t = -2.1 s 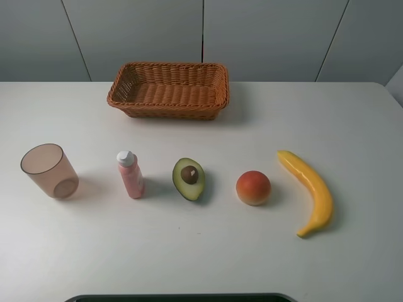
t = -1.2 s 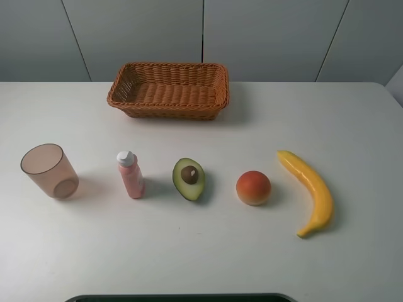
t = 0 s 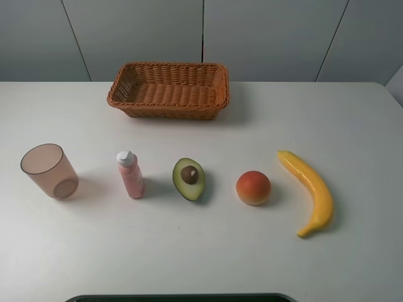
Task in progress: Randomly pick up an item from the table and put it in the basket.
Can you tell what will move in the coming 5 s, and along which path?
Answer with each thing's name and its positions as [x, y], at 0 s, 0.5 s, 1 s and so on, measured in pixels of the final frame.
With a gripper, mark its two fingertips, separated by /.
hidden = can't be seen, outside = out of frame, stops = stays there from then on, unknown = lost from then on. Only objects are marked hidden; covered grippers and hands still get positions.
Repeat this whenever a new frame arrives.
yellow banana: [313, 189] [313, 189] [313, 189] [313, 189] [313, 189] [313, 189] [313, 189] [311, 191] [311, 184] [314, 117] [260, 5]
black robot gripper: outside outside outside outside [320, 147]/[373, 134] [308, 171]/[357, 157] [295, 198]/[338, 181] [297, 201]/[328, 186] [305, 187]/[321, 178] [307, 121]/[323, 111] [250, 18]/[265, 10]

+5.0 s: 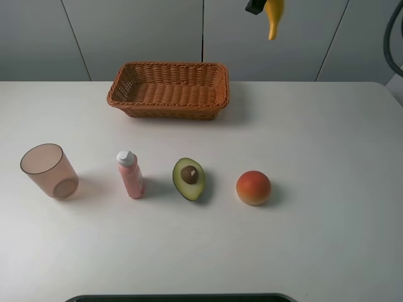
yellow banana: [266, 2] [190, 36] [187, 68] [183, 73] [172, 83] [164, 89] stops
black robot gripper: [254, 14]/[270, 6] [199, 61]/[204, 49] [193, 89]/[197, 75] [189, 90]/[194, 77] [196, 72]/[188, 64] [200, 59]/[183, 53] outside outside outside outside outside

